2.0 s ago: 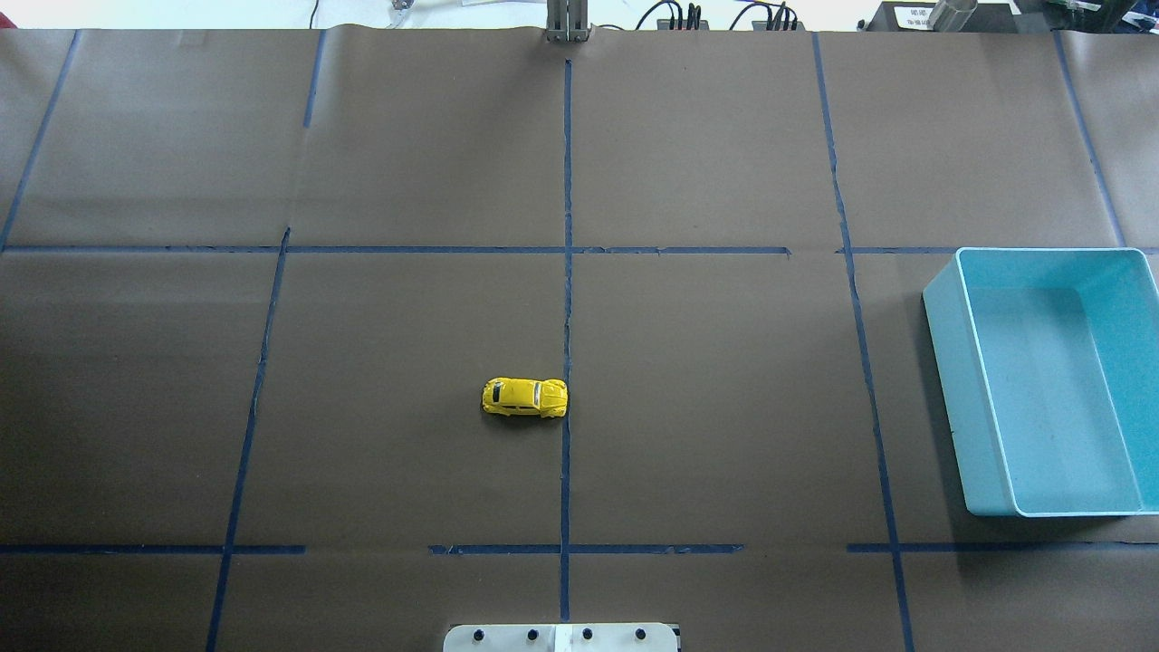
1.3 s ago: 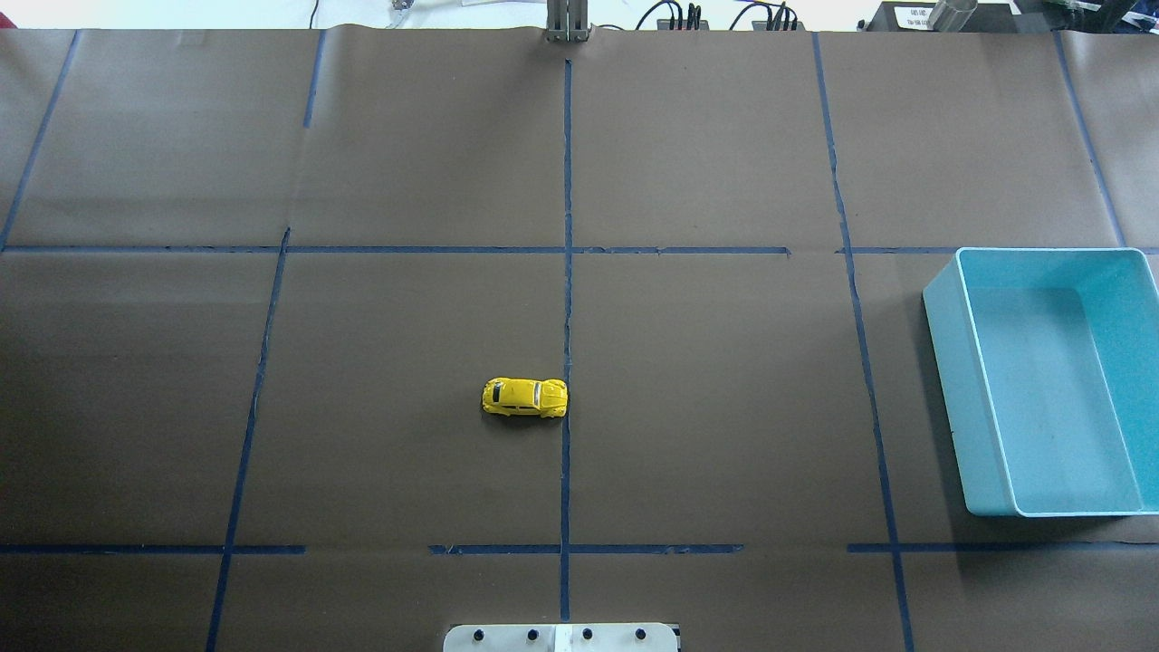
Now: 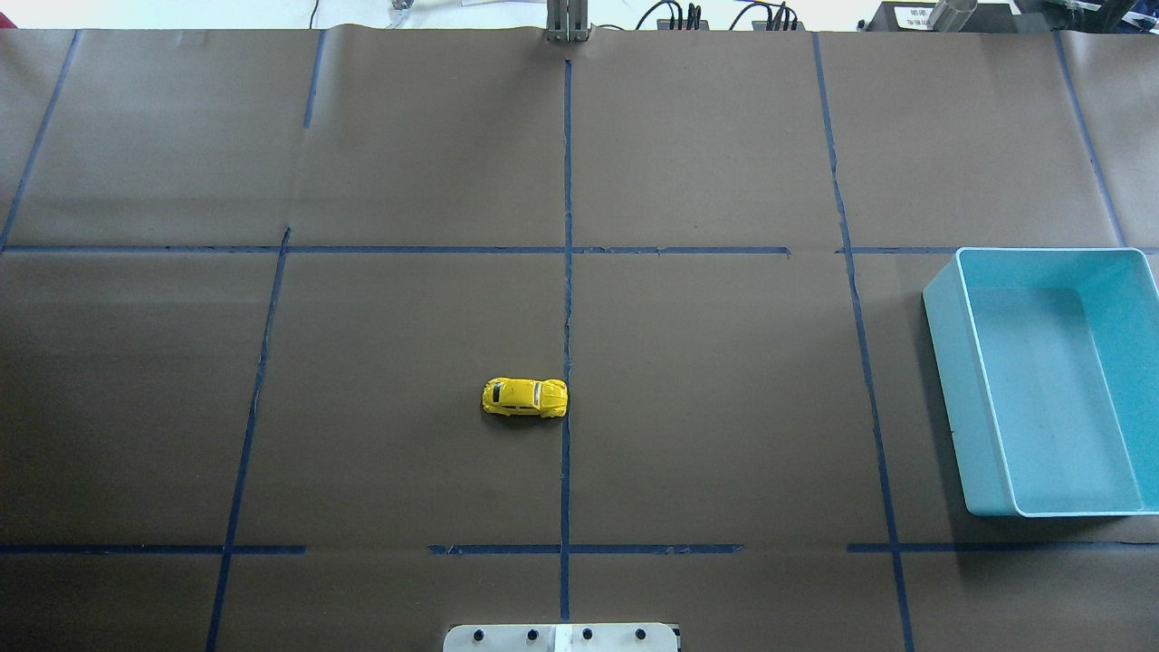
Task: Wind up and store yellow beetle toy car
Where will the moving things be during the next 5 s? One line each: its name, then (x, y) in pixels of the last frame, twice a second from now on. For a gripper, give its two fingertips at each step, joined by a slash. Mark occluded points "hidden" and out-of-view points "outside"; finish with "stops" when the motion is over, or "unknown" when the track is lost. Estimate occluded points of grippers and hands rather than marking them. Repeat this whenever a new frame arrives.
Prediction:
robot's left gripper: outside outside outside/(26, 266) (161, 240)/(202, 310) (296, 316)/(313, 394) (405, 325)/(405, 400) (470, 328)/(469, 398) (494, 338)/(492, 406) (514, 360)/(512, 428) (529, 362)/(527, 429) (542, 359)/(541, 424)

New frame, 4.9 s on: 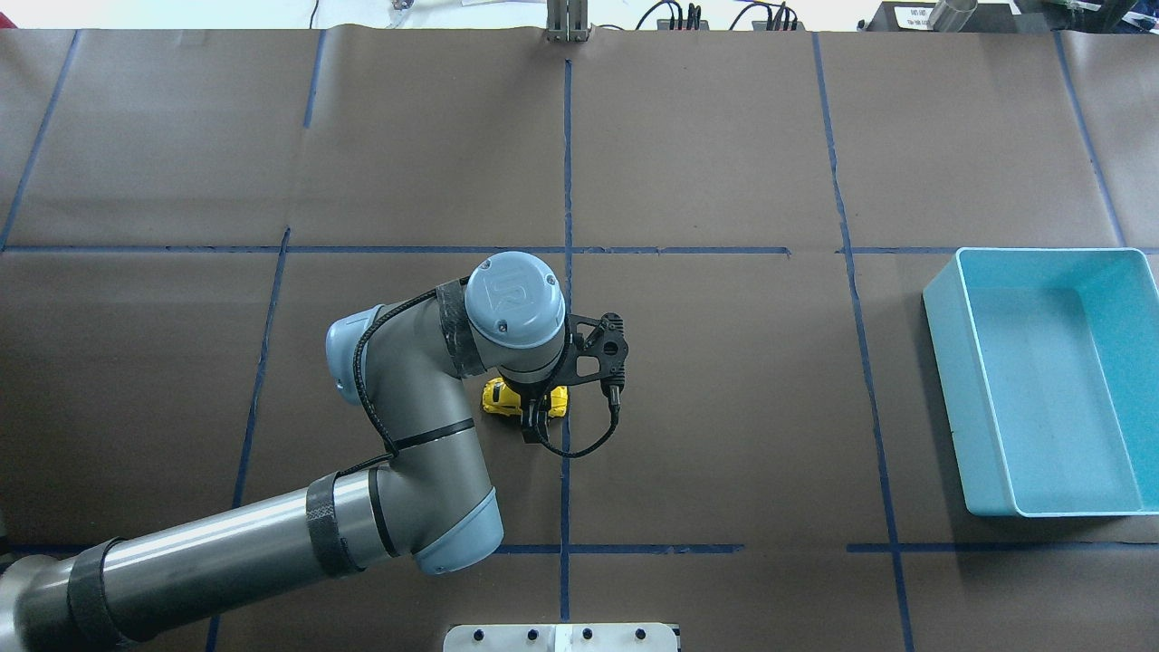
yellow beetle toy car: (525, 397) (525, 397) (525, 397) (525, 398) (525, 398) (536, 388) (529, 374) (504, 371) (464, 362) (415, 359) (523, 380)
robot's left gripper: (539, 360)/(538, 425) (544, 360)/(542, 424) (546, 369)/(544, 425) (547, 387)/(545, 425) (549, 387)/(547, 424) (558, 373)/(556, 409) (553, 358)/(551, 394) (532, 356)/(529, 393) (490, 348)/(486, 383) (440, 349)/(435, 384) (387, 340)/(380, 385)

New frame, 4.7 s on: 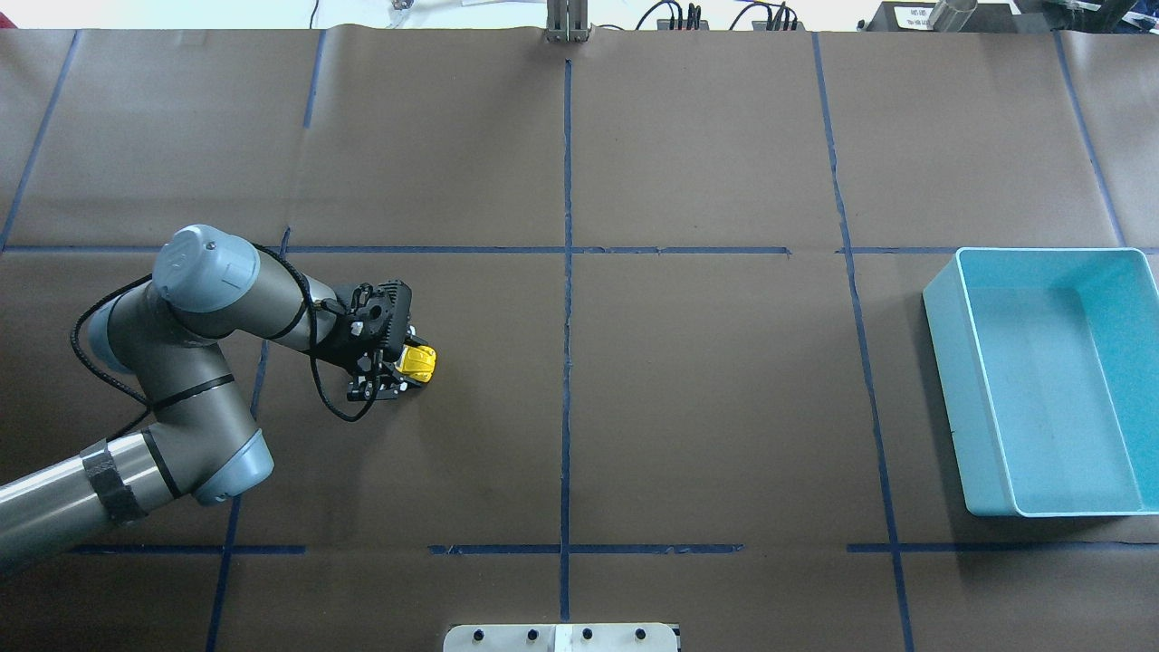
yellow beetle toy car: (395, 360) (606, 393) (817, 425) (903, 447) stops
robot's left gripper: (420, 350)/(415, 385) (370, 327)/(361, 385) (344, 302)/(338, 364) (301, 267)/(304, 325) (245, 255)/(262, 309) (149, 218)/(182, 264) outside/(48, 213) outside outside outside outside
robot's right gripper: outside outside outside outside outside outside outside outside (1058, 293)/(1103, 249) (915, 399)/(930, 332) (880, 466)/(865, 394)

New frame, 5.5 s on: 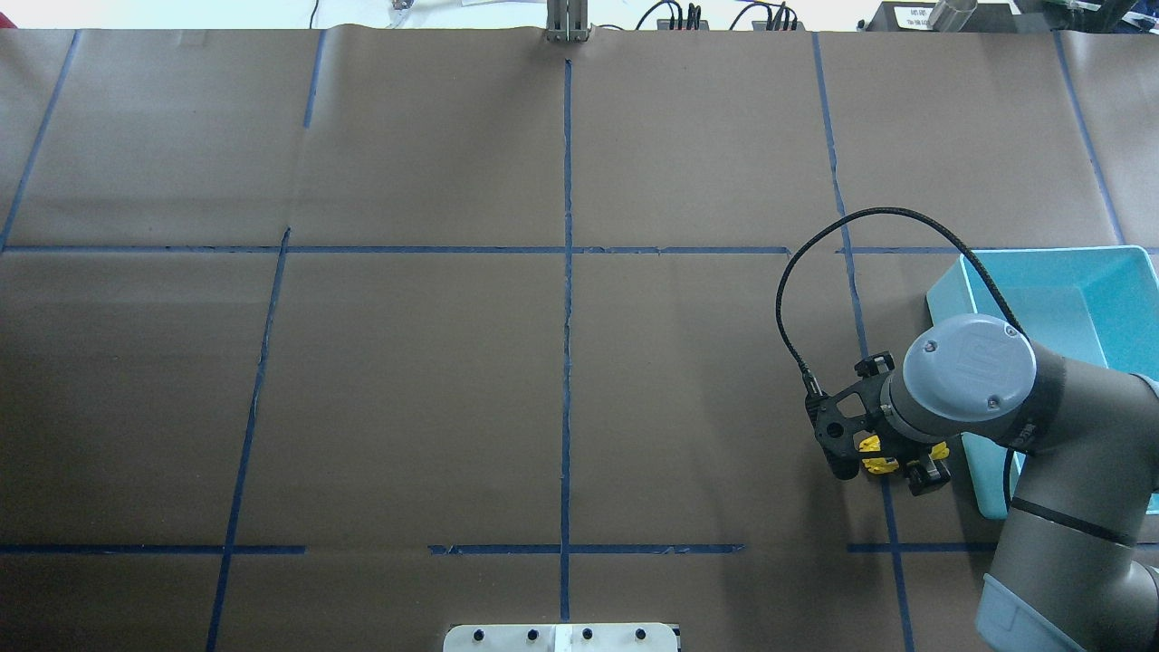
yellow beetle toy car: (904, 447) (904, 447) (904, 447) (904, 447) (909, 443) (949, 419) (1042, 370) (1074, 371) (1056, 386) (1041, 387) (1033, 381)
robot's right gripper: (899, 471)/(867, 404) (920, 474)/(884, 409) (925, 476)/(890, 412) (930, 482)/(896, 420) (929, 475)/(911, 440) (955, 443)/(940, 404) (1098, 387)/(1083, 347) (1130, 391)/(1116, 354) (1070, 413)/(1058, 378) (1060, 415)/(1049, 380) (1044, 406)/(1033, 371)

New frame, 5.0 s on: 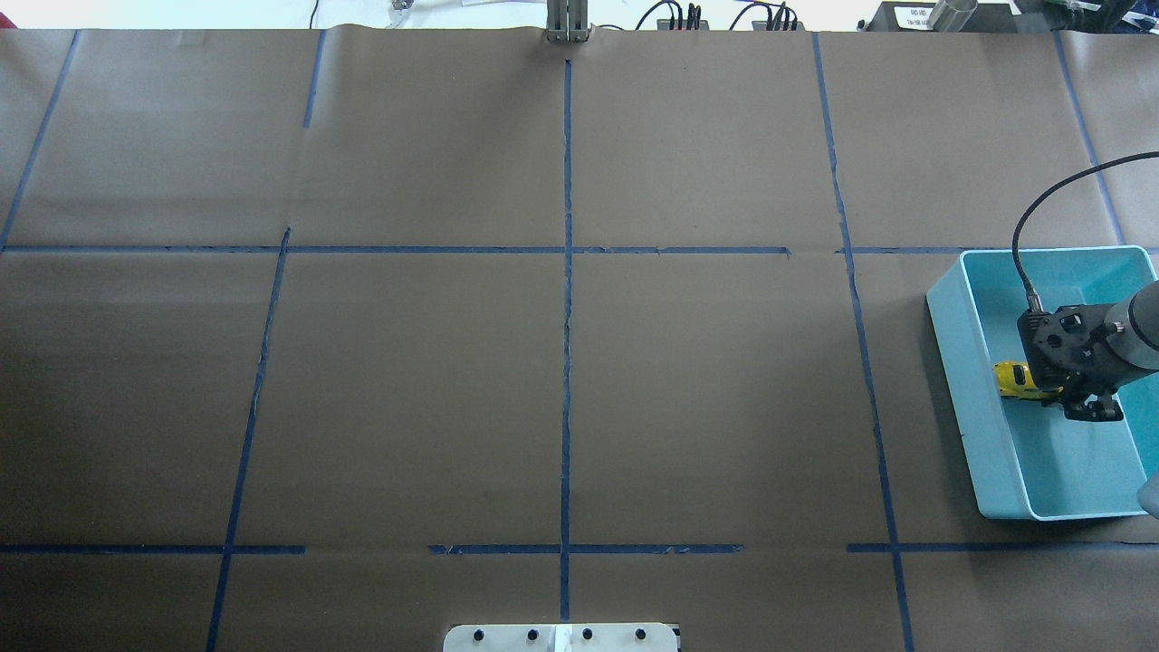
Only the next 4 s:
robot's right gripper: (1044, 406)/(1033, 371) (1062, 419)/(1044, 359) (1157, 412)/(1148, 341) outside outside outside outside outside outside

